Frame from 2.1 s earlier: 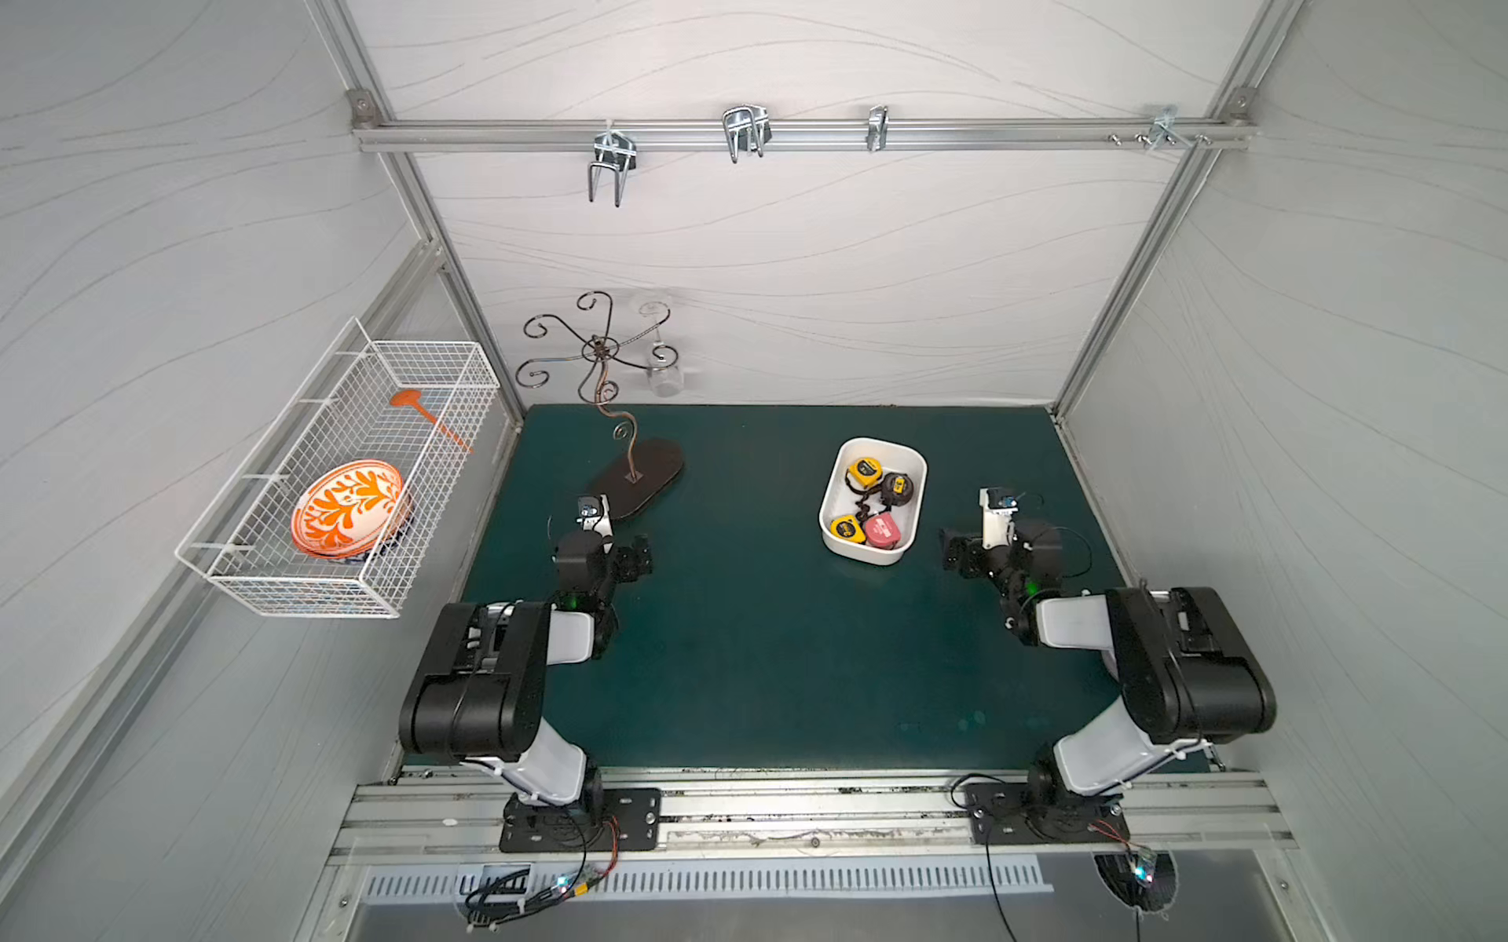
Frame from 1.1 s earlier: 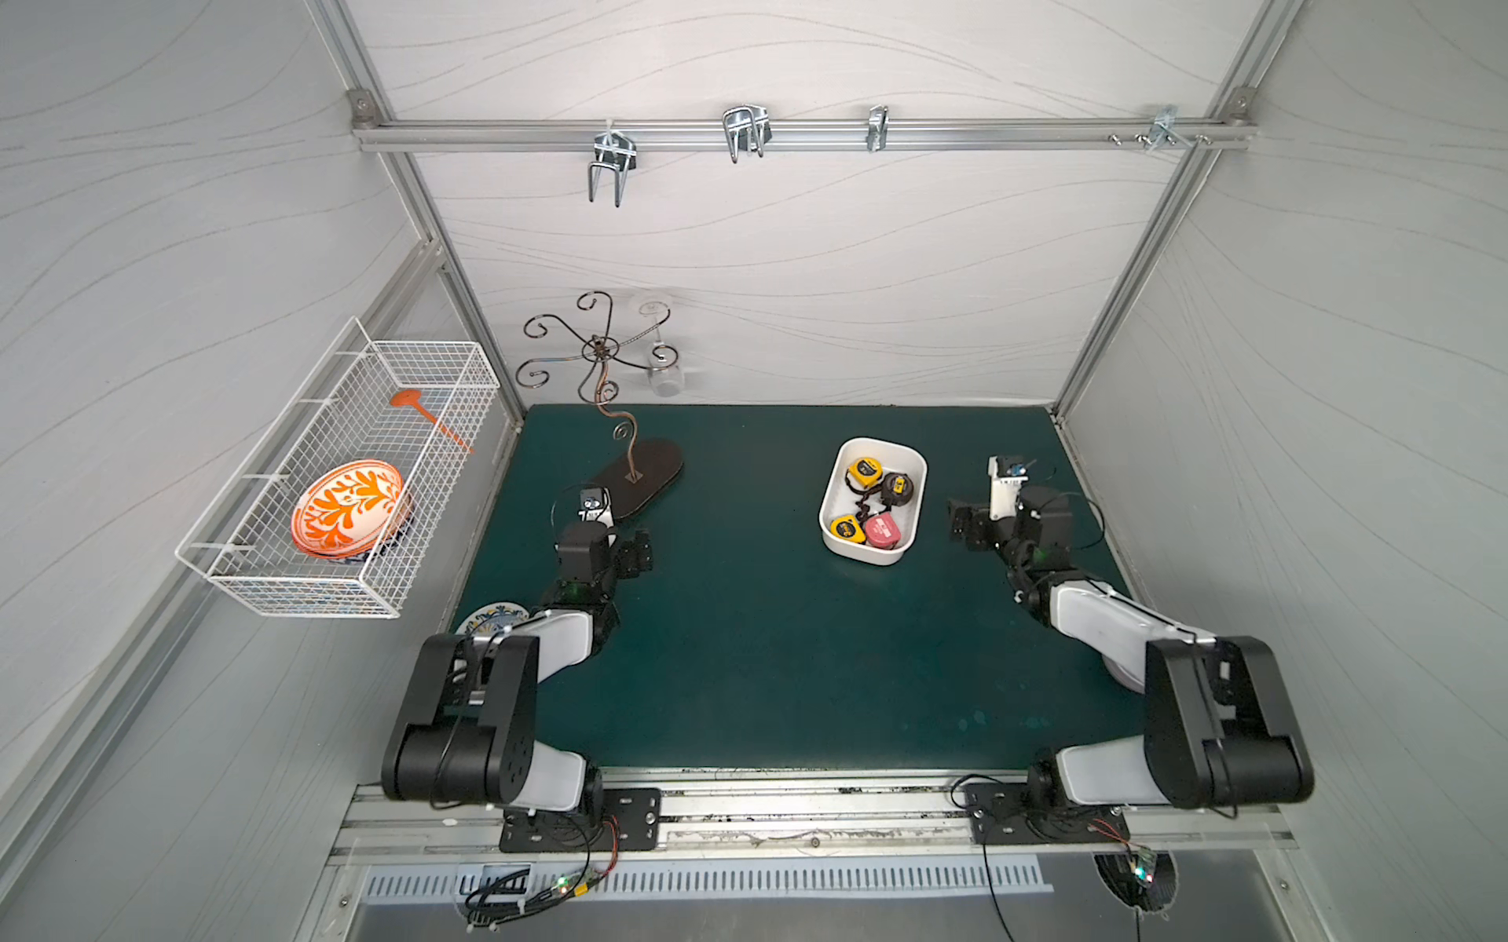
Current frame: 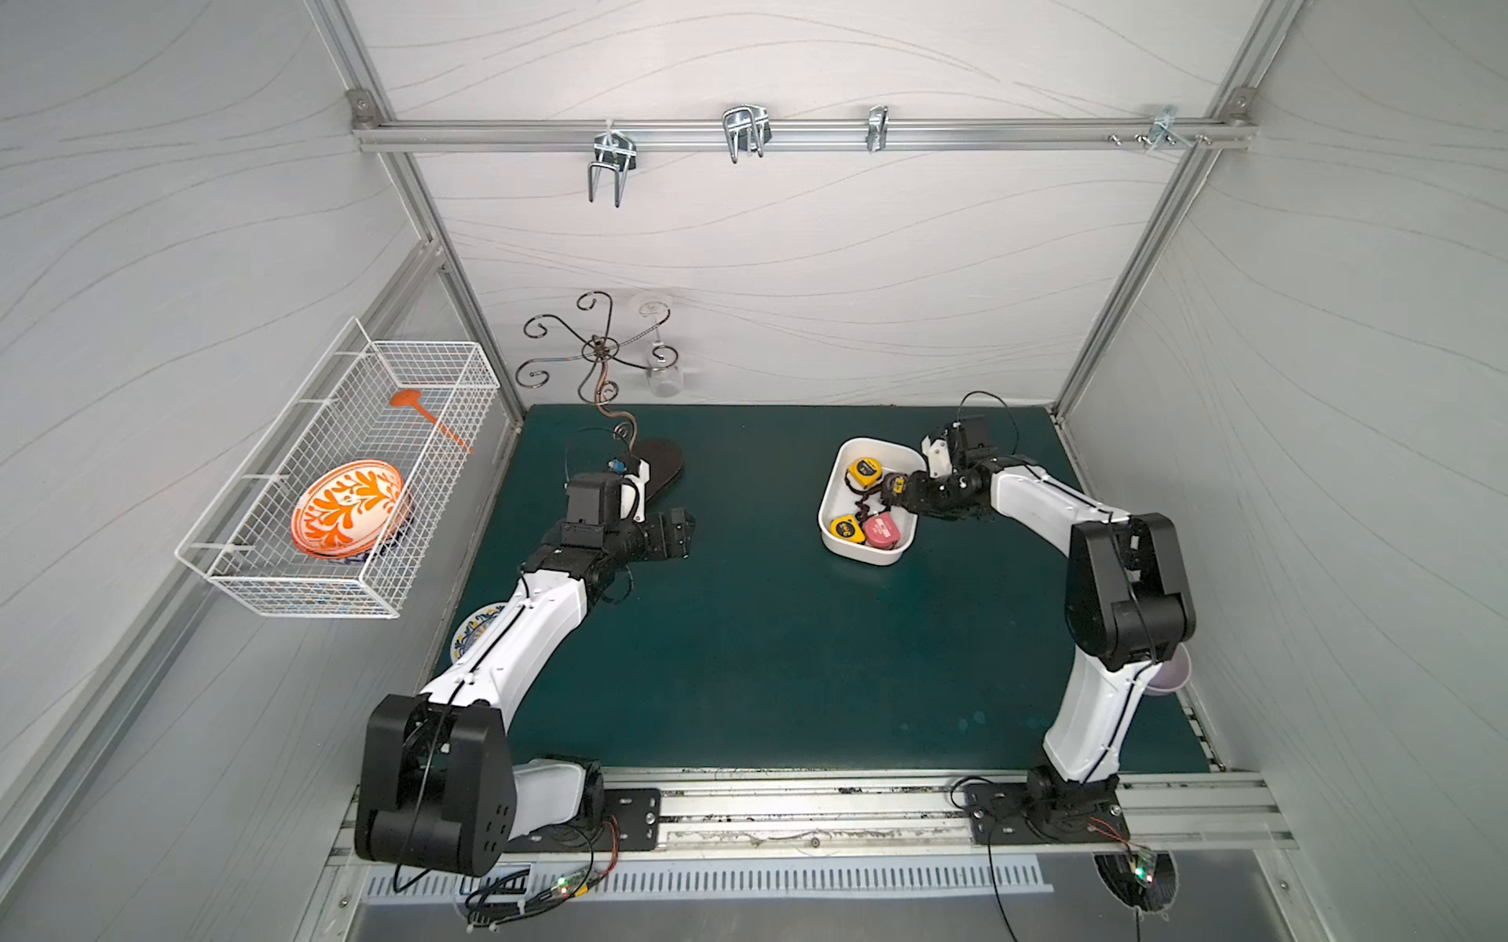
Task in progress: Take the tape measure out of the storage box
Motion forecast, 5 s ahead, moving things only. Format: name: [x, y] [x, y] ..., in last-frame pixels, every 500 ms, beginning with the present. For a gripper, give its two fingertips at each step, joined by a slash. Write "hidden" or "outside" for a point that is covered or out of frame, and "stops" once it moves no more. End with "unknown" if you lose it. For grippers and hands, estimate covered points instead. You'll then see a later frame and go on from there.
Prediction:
white storage box: [872, 499] [862, 502] [850, 512] [813, 534] [784, 564] [780, 590] stops
black tape measure: [898, 487] [884, 487] [867, 493] [827, 510] [797, 537] [782, 558] [781, 559] [780, 560] hidden hidden hidden
pink tape measure: [881, 530] [877, 532] [865, 541] [832, 562] [806, 589] [802, 611] stops
yellow tape measure: [846, 528] [841, 535] [832, 548] [799, 574] [773, 607] [776, 638] stops
yellow tape measure: [865, 473] [851, 476] [831, 487] [792, 508] [759, 534] [741, 564] stops
left gripper: [690, 551]/[690, 520] [693, 553]/[693, 523] [694, 556]/[694, 525] [705, 561]/[705, 530] [706, 563]/[706, 532] [721, 573]/[722, 541] [726, 584]/[727, 550] [714, 586]/[713, 552] [699, 587]/[697, 554] stops
right gripper: [895, 506]/[907, 480] [902, 506]/[909, 480] [890, 512]/[893, 484] [853, 529]/[855, 501] [824, 558]/[824, 530] [814, 579]/[810, 550] [797, 576]/[789, 547] [775, 574]/[763, 545] [764, 585]/[748, 554] [768, 588]/[751, 558] [777, 589]/[758, 565]

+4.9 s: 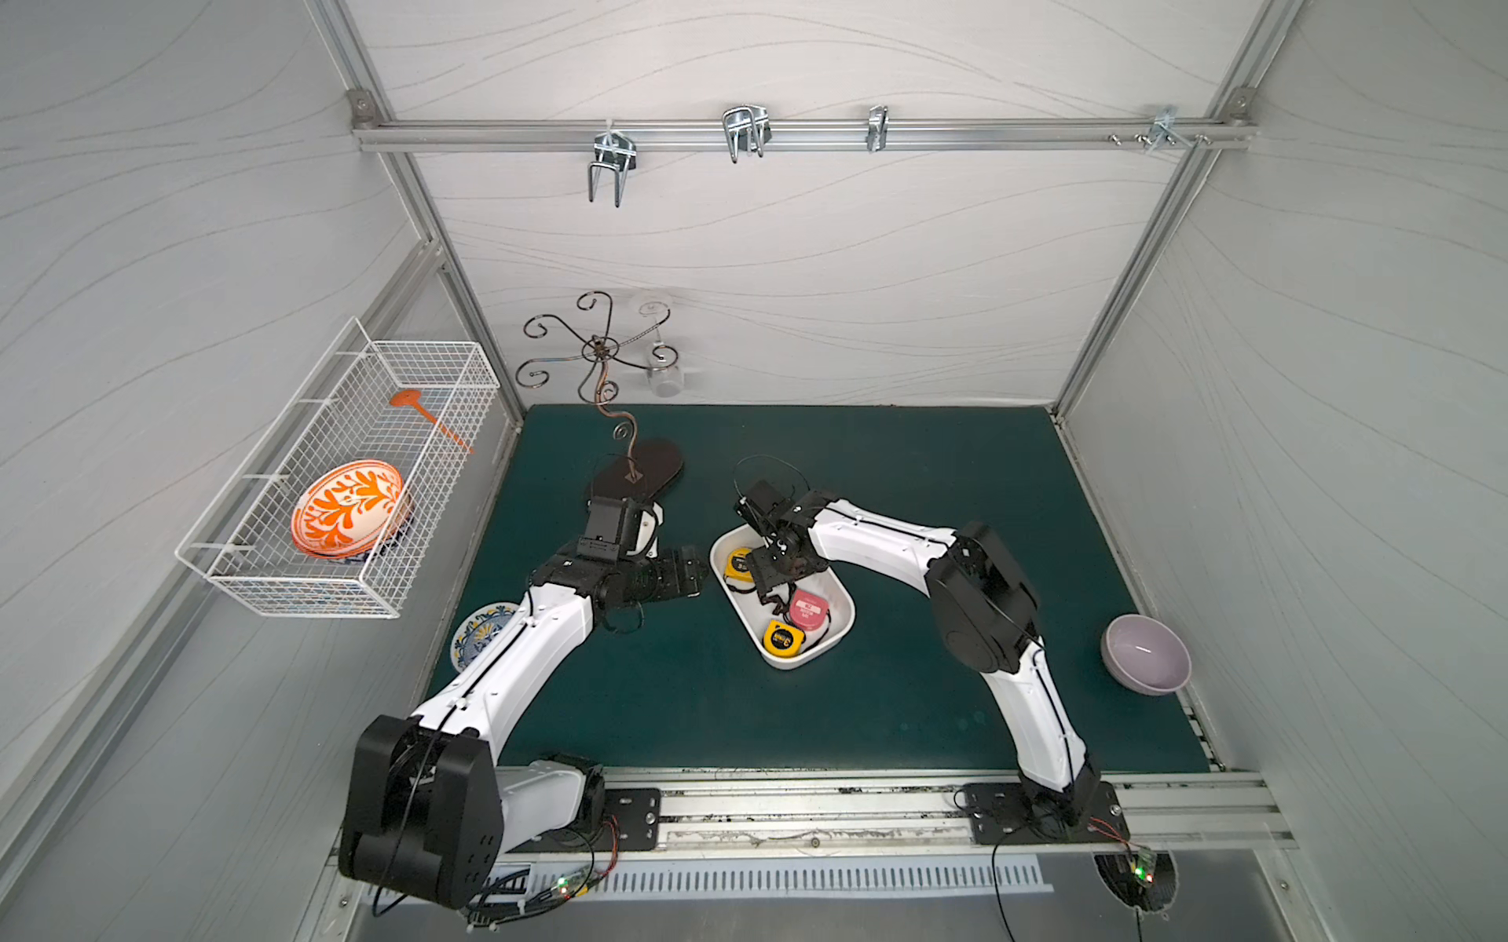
black tape measure: hidden hidden [785, 563] [775, 546] [811, 526] [903, 512] [918, 533] stops
left gripper: [697, 589]/[695, 556] [697, 589]/[695, 556] [697, 589]/[695, 556] [700, 589]/[697, 556] [700, 589]/[697, 556] [702, 591]/[700, 558] [704, 598]/[704, 565] [706, 601]/[706, 568] [710, 606]/[711, 570] [732, 605]/[738, 570] [779, 608]/[795, 573]
right gripper: [775, 591]/[756, 565] [780, 584]/[761, 563] [785, 582]/[768, 558] [775, 563]/[761, 537] [808, 543]/[796, 515] [892, 526]/[889, 498] [902, 547]/[900, 521] [908, 550]/[906, 520] [911, 553]/[909, 515] [910, 547]/[907, 509] [914, 542]/[915, 502]

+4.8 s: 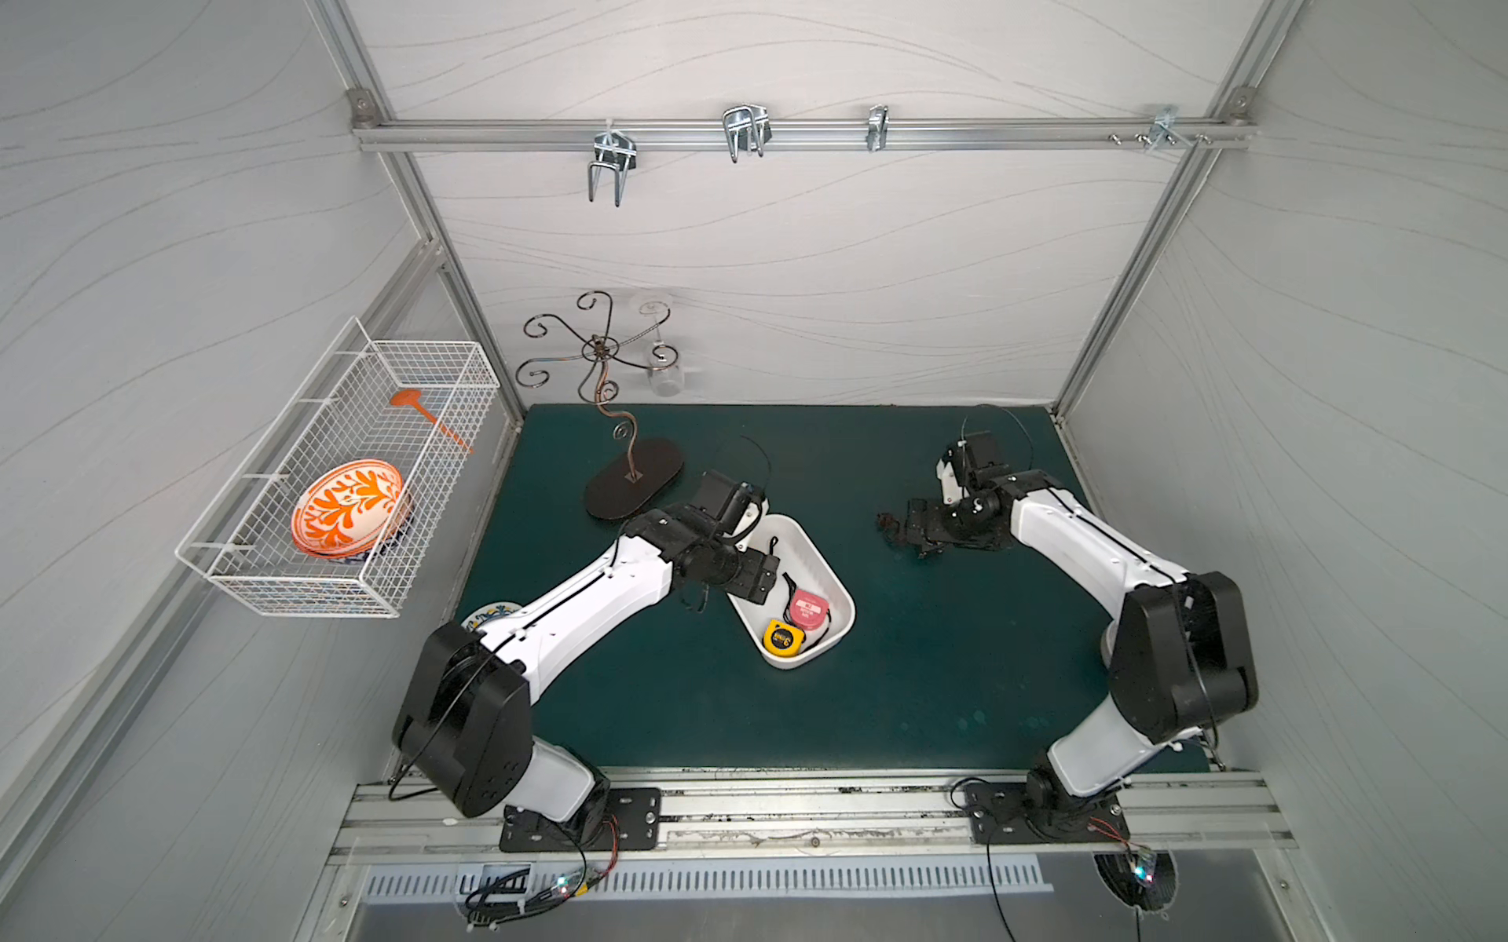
pink tape measure: [808, 610] [808, 612] [806, 615] [806, 615] hidden hidden hidden hidden hidden [794, 583] [794, 582]
yellow tape measure: [782, 638] [782, 638] [782, 638] [782, 638] [782, 638] [775, 622] [774, 603] [775, 589] hidden [759, 604] [761, 601]
left gripper: [763, 601]/[778, 565] [811, 622]/[829, 589] [822, 626]/[844, 593] [815, 630]/[836, 599] [809, 631]/[830, 606] [799, 587]/[812, 560] [793, 555]/[804, 527] [787, 548]/[800, 520] [782, 594]/[796, 568] [791, 594]/[807, 570] [793, 599]/[811, 573]
right gripper: [912, 544]/[912, 504] [919, 537]/[921, 497] [919, 537]/[924, 497] [921, 535]/[926, 495] [919, 542]/[926, 500] [903, 556]/[907, 519] [879, 573]/[871, 538] [858, 585]/[839, 550] [860, 579]/[841, 546] [873, 579]/[854, 544] [887, 576]/[868, 542]

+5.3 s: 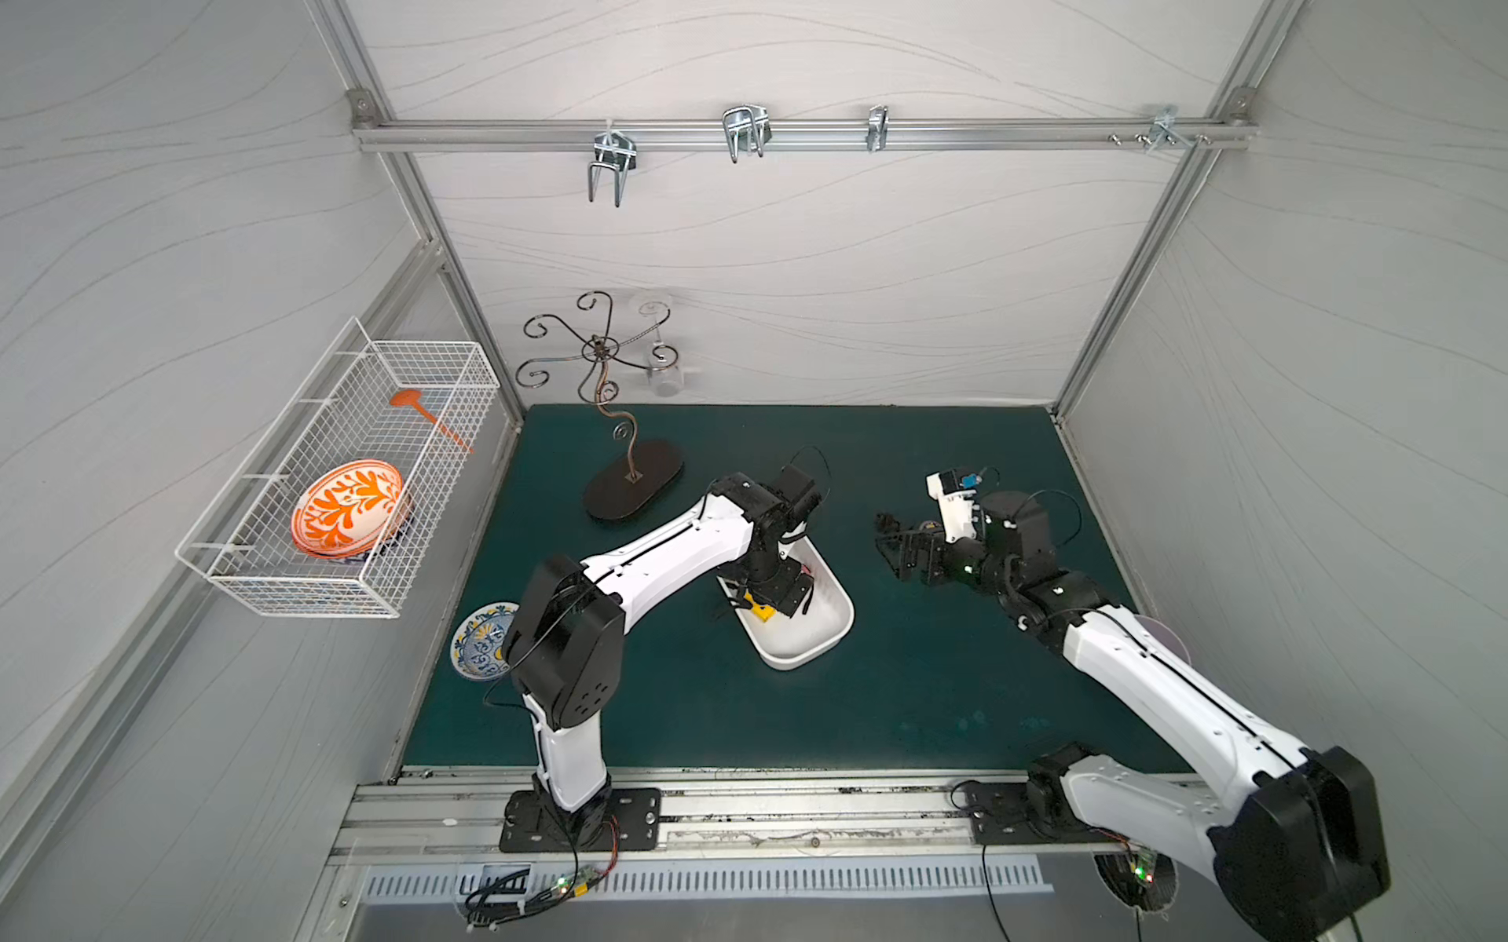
pink tape measure: [794, 582] [793, 582] [791, 582] [790, 581] [792, 577] hidden [811, 530] [824, 524] [831, 519] [834, 518] [885, 520]
left gripper: [792, 612]/[811, 582] [800, 608]/[821, 582] [804, 601]/[825, 578] [798, 595]/[819, 574] [798, 586]/[818, 561] [806, 547]/[818, 519] [812, 541]/[825, 515] [820, 538]/[837, 510] [826, 533]/[841, 505] [827, 532]/[841, 502] [795, 504]/[787, 473]
right gripper: [895, 575]/[877, 539] [903, 572]/[885, 538] [910, 570]/[891, 537] [912, 570]/[893, 537] [908, 575]/[888, 542] [886, 600]/[865, 565] [864, 601]/[843, 566] [849, 578]/[829, 544] [840, 555]/[833, 526] [835, 544]/[838, 521] [885, 538]/[897, 519]

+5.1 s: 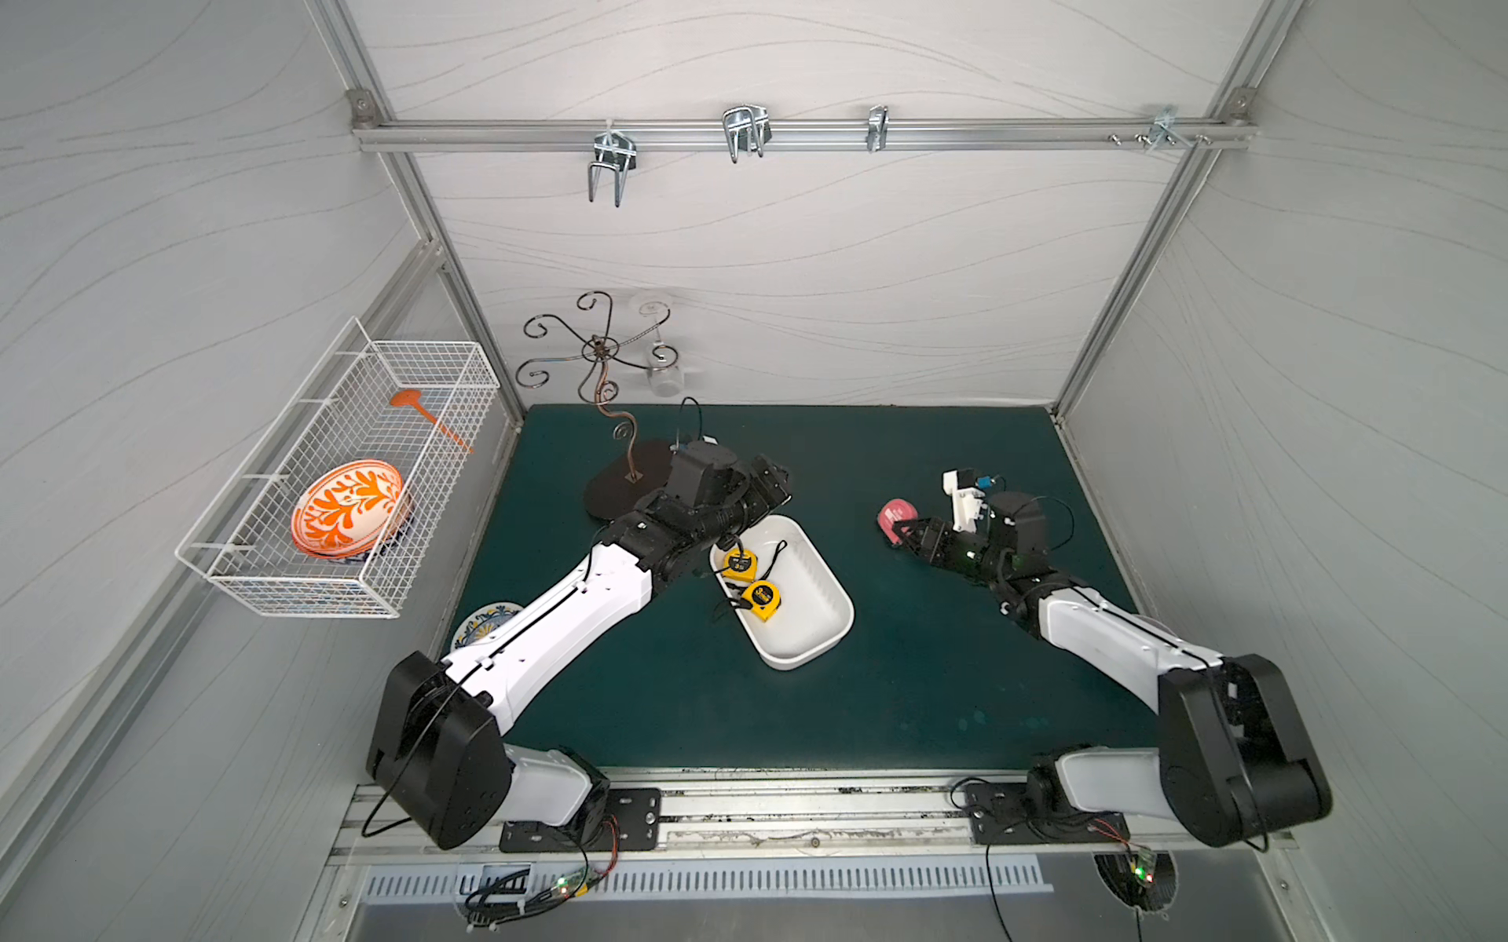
pink tape measure: [898, 520] [898, 563] [895, 580] stops
yellow tape measure: [761, 601] [761, 601] [761, 601] [761, 601] [761, 601] [761, 601] [762, 601] [765, 597] [771, 561] [803, 523] [838, 512]
left gripper: [787, 497]/[773, 466] [778, 516]/[763, 487] [773, 533]/[764, 508] [762, 574]/[779, 561] [756, 598]/[792, 595] [759, 595]/[796, 596] [759, 597]/[792, 602] [758, 592]/[790, 597] [764, 560]/[793, 555] [796, 528]/[815, 508] [831, 519]/[844, 492]
right gripper: [898, 537]/[912, 518] [898, 570]/[914, 551] [900, 581]/[911, 559] [911, 567]/[916, 539] [928, 559]/[928, 524] [949, 560]/[949, 523] [952, 560]/[952, 523] [952, 562]/[952, 524] [922, 567]/[922, 530] [887, 576]/[877, 541] [866, 571]/[853, 535]

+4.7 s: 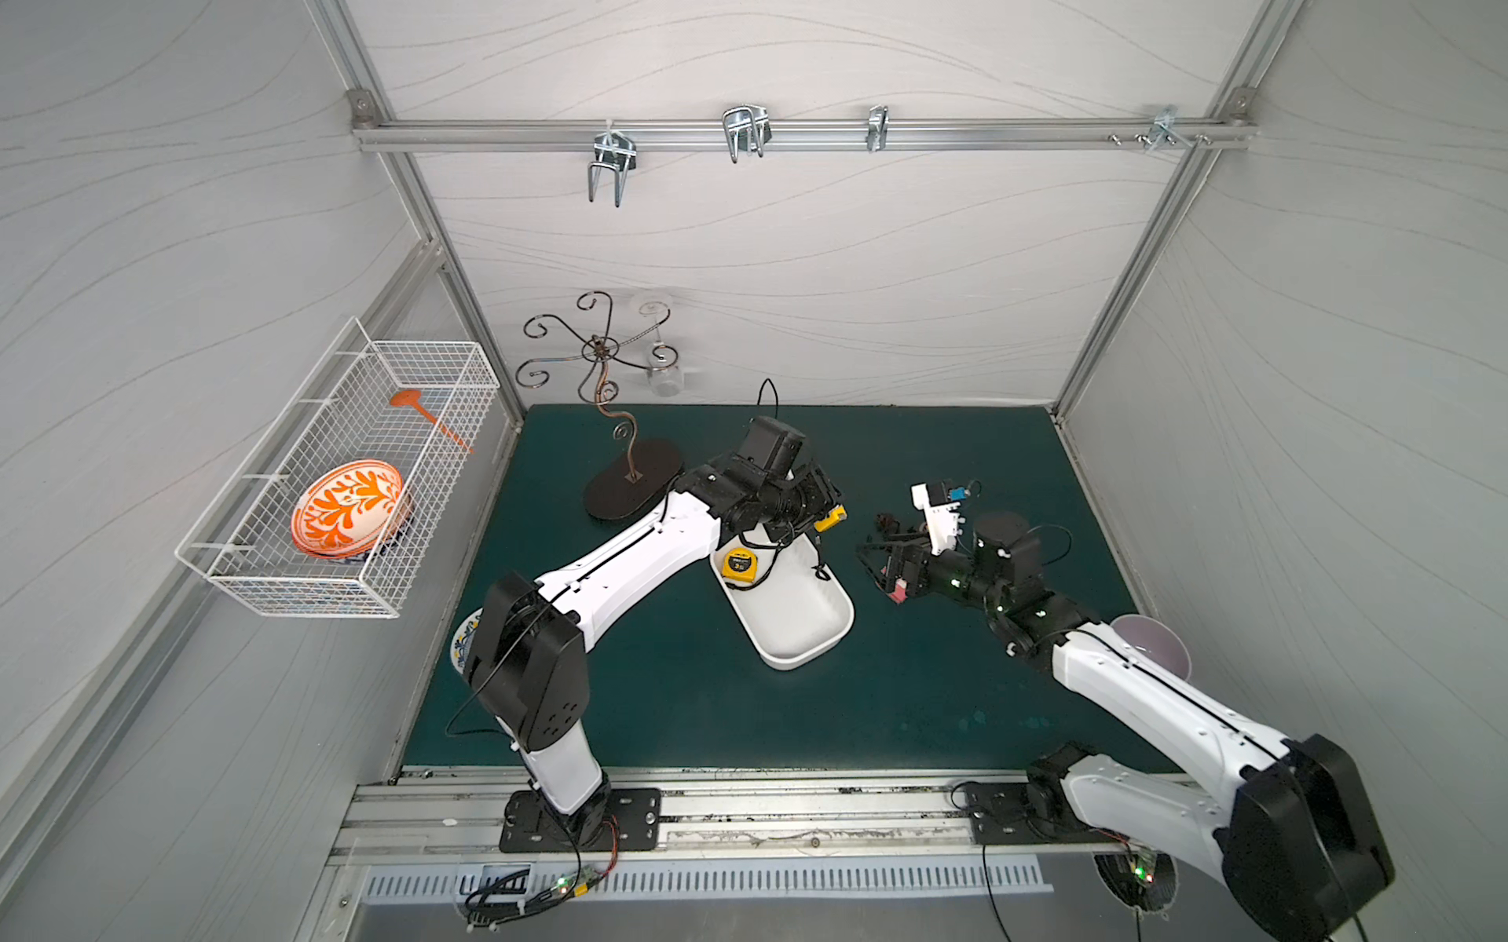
yellow tape measure: [827, 516] [848, 509] [852, 507] [862, 506] [928, 507] [954, 550] [965, 575] [966, 587] stops
left gripper: [820, 523]/[834, 495] [841, 517]/[853, 490] [844, 514]/[855, 488] [843, 514]/[855, 486] [833, 499]/[819, 461] [820, 528]/[811, 490] [815, 545]/[809, 507] [815, 554]/[810, 517] [810, 564]/[808, 531] [796, 579]/[801, 546] [796, 581]/[801, 551]
right gripper: [879, 582]/[860, 546] [854, 561]/[847, 526] [849, 541]/[854, 516] [857, 532]/[867, 511] [919, 532]/[933, 513] [953, 571]/[969, 549] [964, 590]/[982, 567] [962, 596]/[980, 571] [978, 595]/[971, 558] [983, 589]/[976, 551] [989, 585]/[980, 547]

